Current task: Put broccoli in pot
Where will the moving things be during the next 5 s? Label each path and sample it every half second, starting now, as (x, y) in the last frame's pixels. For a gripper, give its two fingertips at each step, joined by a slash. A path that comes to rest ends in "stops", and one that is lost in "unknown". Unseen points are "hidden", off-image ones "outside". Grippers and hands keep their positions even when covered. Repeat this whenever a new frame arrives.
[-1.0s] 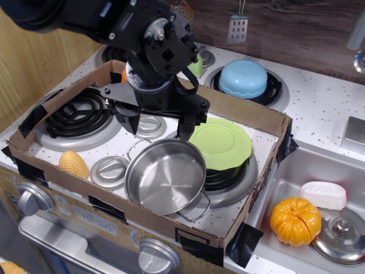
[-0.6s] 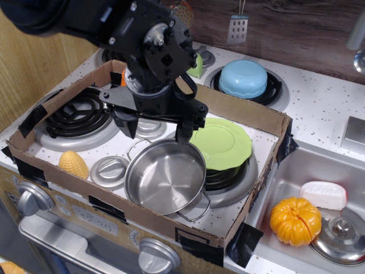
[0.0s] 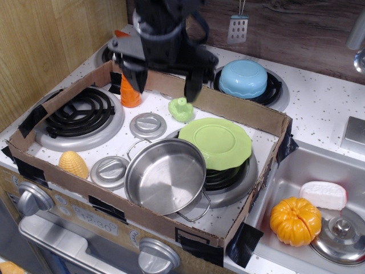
green toy broccoli: (181, 109) (181, 109) (181, 109) (181, 109) (181, 109) (180, 109) (178, 101) (178, 83) (172, 87) (172, 135) (169, 151)
black robot gripper: (139, 93)/(190, 103) (161, 80)/(203, 88) (169, 84)/(208, 90) (172, 96)/(209, 101) (166, 103)/(200, 108) (163, 110)/(187, 114) (168, 103)/(183, 105) (169, 84)/(184, 87) (163, 88)/(181, 91) (162, 139)/(181, 140) (159, 156)/(178, 156)

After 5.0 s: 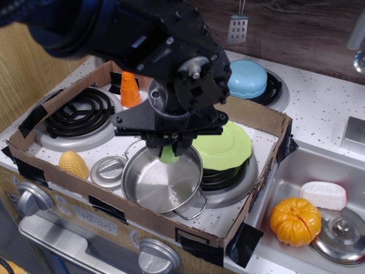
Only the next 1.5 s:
green toy broccoli: (169, 151) (144, 190) stops
black robot gripper: (159, 156)/(178, 156) (152, 159)/(199, 158) (148, 159)/(201, 158) (148, 159)/(201, 158)

